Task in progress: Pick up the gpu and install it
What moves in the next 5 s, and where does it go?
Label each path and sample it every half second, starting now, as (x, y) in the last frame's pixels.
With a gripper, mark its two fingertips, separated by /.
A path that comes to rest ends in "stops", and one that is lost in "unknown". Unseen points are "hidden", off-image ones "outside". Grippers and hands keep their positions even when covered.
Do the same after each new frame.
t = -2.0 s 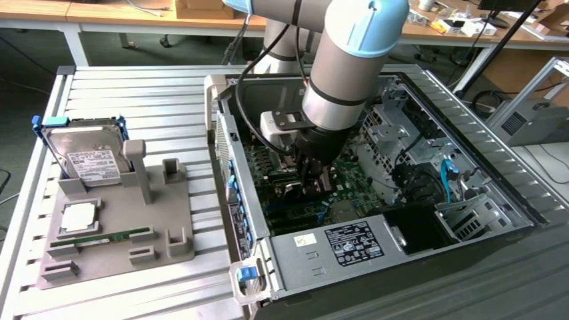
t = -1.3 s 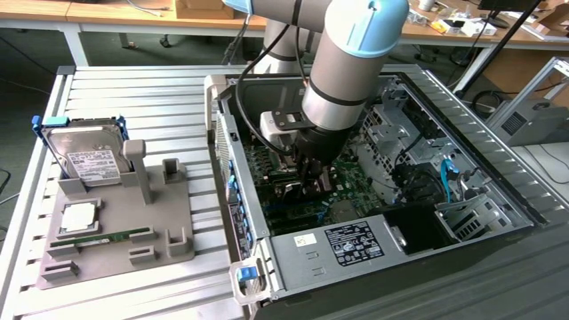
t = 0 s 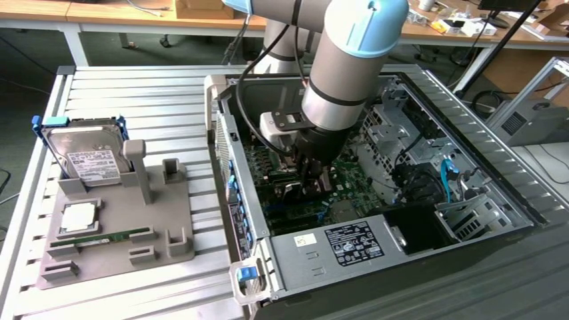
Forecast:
gripper: (296, 188)/(299, 196) (296, 188)/(299, 196) (296, 188)/(299, 196) (296, 188)/(299, 196) (296, 187)/(300, 197) (295, 186)/(300, 198) (296, 185)/(300, 197) (298, 179)/(303, 191) (300, 173)/(305, 185) (303, 165)/(308, 177) (306, 156)/(312, 168)

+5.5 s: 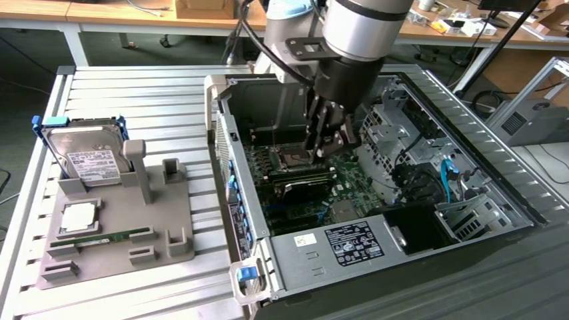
gripper: (309, 148)/(315, 160) (313, 139)/(319, 151) (314, 136)/(320, 149) (314, 136)/(320, 149) (314, 136)/(320, 149) (312, 133)/(321, 151) (311, 129)/(323, 154) (314, 136)/(320, 148) (316, 142)/(317, 143) stops

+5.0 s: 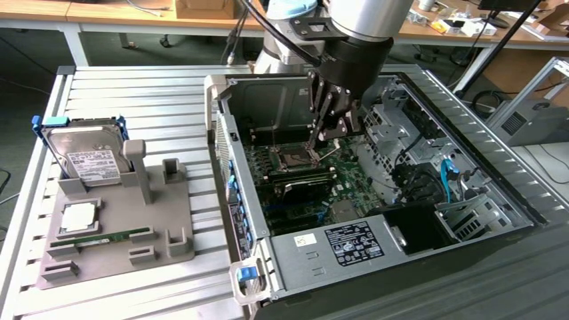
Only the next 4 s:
gripper: (315, 146)/(315, 146) (314, 150)/(314, 151) (312, 155)/(312, 155) (309, 159)/(309, 159) (305, 164)/(306, 164) (303, 168)/(303, 168) (301, 171)/(302, 172) (300, 175)/(300, 175) (299, 177)/(300, 177)

